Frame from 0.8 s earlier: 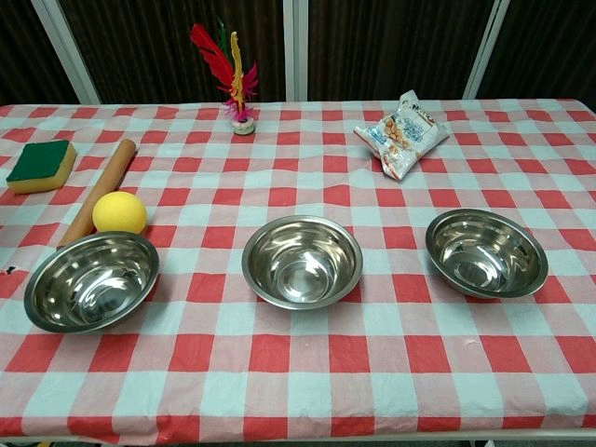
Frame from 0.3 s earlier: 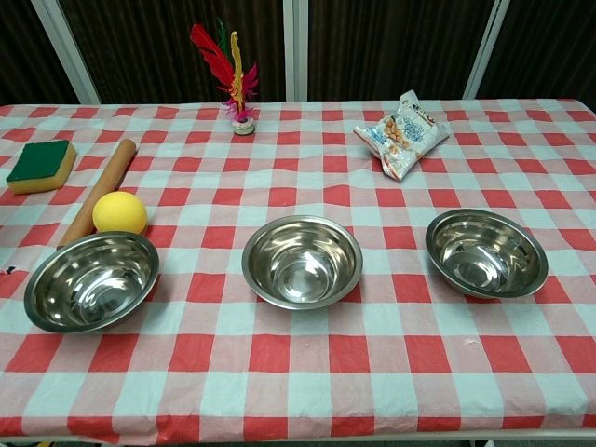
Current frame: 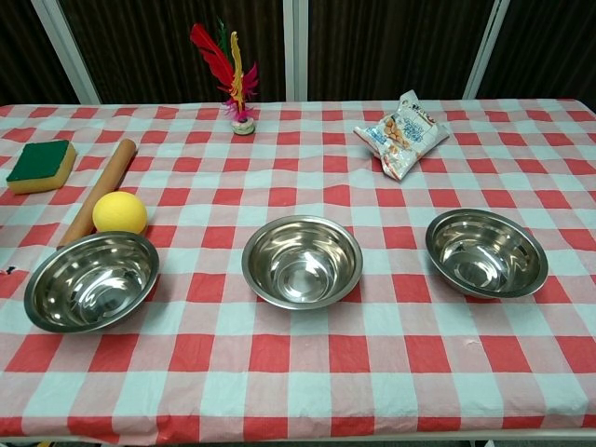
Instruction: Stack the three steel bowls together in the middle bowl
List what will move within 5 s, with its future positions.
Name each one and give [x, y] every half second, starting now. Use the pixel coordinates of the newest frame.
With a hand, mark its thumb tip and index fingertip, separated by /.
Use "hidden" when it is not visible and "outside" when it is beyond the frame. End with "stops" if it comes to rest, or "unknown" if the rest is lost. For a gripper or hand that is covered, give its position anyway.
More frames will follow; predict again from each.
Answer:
steel bowl: [487, 253] [487, 253] [487, 253] [487, 253] [487, 253] [483, 251] [472, 240] [417, 207] [326, 231] [299, 260] [299, 260]
right robot hand: outside [583, 156]/[564, 134] [586, 297]/[522, 233] [546, 303]/[494, 252] [518, 307]/[479, 269] [501, 302]/[488, 278] [479, 290]/[488, 278] [425, 262]/[433, 250] [344, 286]/[349, 274] [372, 294]/[271, 203] outside

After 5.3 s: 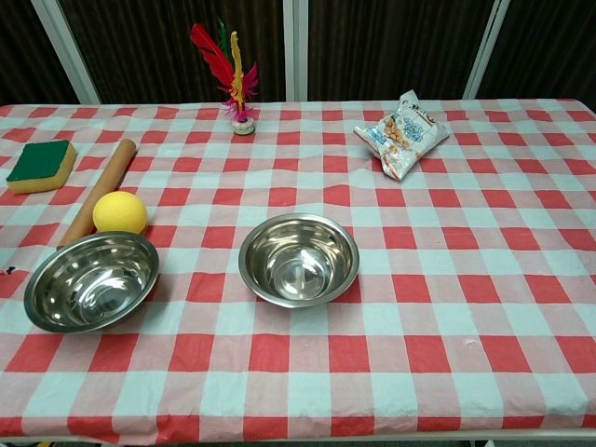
steel bowl: [92, 282] [92, 282] [91, 282] [88, 281] [91, 281] [91, 281] [96, 277] [100, 271] [105, 229] [219, 199] [299, 213]
left robot hand: outside [0, 287]/[30, 217] [4, 339]/[73, 275] [26, 354]/[91, 295] [52, 347]/[92, 306] [76, 338]/[109, 302] [88, 327]/[83, 314] [86, 326]/[69, 315] [92, 290]/[71, 279] [203, 262]/[184, 250] [277, 269]/[278, 247]

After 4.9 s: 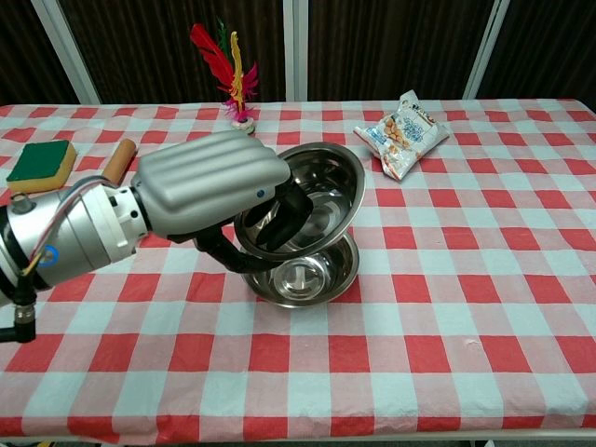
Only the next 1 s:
steel bowl: [300, 202] [297, 256] [297, 256]
left robot hand: [281, 262]/[268, 249] [261, 297]/[317, 239] [97, 143]/[142, 63]

